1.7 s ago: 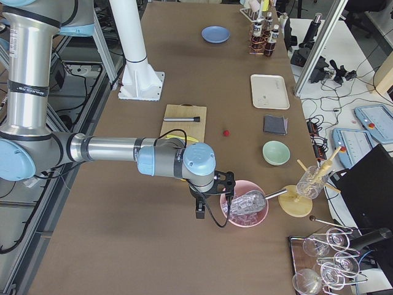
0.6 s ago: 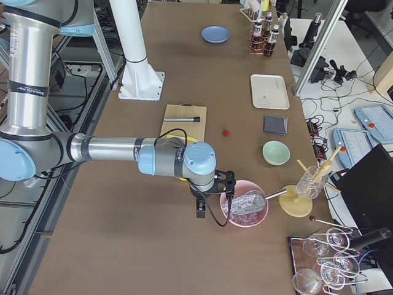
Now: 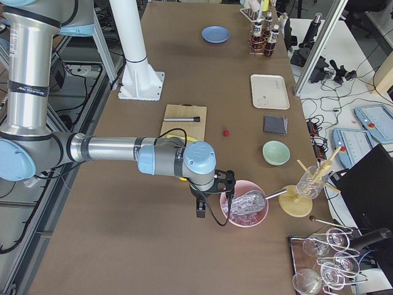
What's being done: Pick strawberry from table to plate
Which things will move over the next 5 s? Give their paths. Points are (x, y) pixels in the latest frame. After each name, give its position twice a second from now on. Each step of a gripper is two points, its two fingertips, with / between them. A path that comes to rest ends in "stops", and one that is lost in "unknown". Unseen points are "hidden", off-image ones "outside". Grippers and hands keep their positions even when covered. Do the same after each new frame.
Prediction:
robot's left gripper: outside outside outside outside outside outside outside outside (219, 1)/(217, 4) (217, 13)/(215, 17) (217, 21)/(215, 25)

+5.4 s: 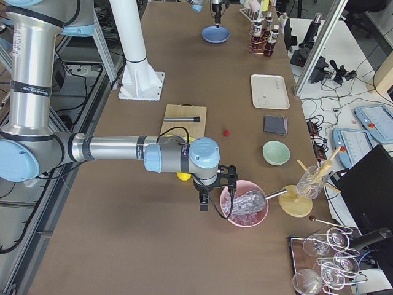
blue plate: (216, 34) (216, 34) (215, 35) (214, 36) (216, 37) (218, 38) (214, 58) (210, 76) (208, 81) (206, 85) (206, 87)
robot's left gripper: (219, 24)/(217, 28) (218, 28)/(216, 30) (217, 30)/(216, 30) (216, 29)/(216, 29) (220, 25)/(220, 25) (219, 33)/(219, 33) (218, 50)/(218, 50) (209, 69)/(209, 69) (204, 77)/(204, 77) (204, 78)/(204, 78) (209, 70)/(210, 72)
robot's right gripper: (205, 184)/(204, 206) (206, 183)/(205, 205) (208, 182)/(207, 203) (212, 179)/(211, 200) (221, 166)/(222, 187) (225, 152)/(226, 171) (229, 142)/(228, 159) (231, 132)/(229, 148) (231, 123)/(228, 138) (229, 122)/(226, 137) (227, 123)/(224, 137)

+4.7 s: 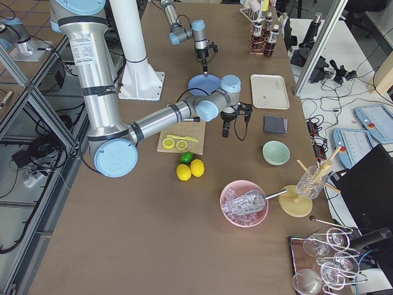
red strawberry: hidden hidden (226, 133) (226, 132) (227, 131) (228, 130) (225, 122) (218, 107) (211, 92) (208, 87) (207, 85)
robot's left gripper: (206, 76)/(206, 77) (212, 64)/(214, 66) (215, 53)/(215, 55) (216, 50)/(216, 53) (217, 50)/(216, 53) (216, 50)/(216, 52) (222, 43)/(220, 46) (228, 30)/(223, 34) (224, 20)/(219, 25) (220, 14)/(215, 19) (220, 11)/(215, 16)
robot's right gripper: (228, 122)/(225, 136) (226, 124)/(224, 137) (227, 123)/(225, 135) (226, 125)/(224, 137) (227, 126)/(225, 138) (226, 131)/(226, 135) (229, 121)/(228, 126) (221, 101)/(220, 105) (212, 90)/(211, 93) (207, 84)/(207, 87) (207, 84)/(207, 87)

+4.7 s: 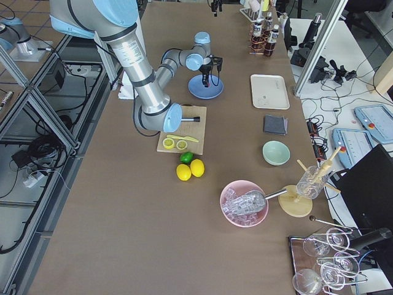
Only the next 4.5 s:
robot's left gripper: (220, 12)/(215, 17) (220, 11)/(215, 16) (220, 11)/(215, 16) (220, 11)/(215, 16) (221, 3)/(216, 8) outside stops
robot's right gripper: (207, 83)/(207, 87) (208, 84)/(207, 88) (206, 85)/(206, 89) (208, 78)/(207, 88) (214, 88)/(213, 99) (218, 120)/(221, 133) (218, 163)/(222, 181) (211, 193)/(215, 215) (205, 199)/(208, 223) (203, 201)/(205, 224)

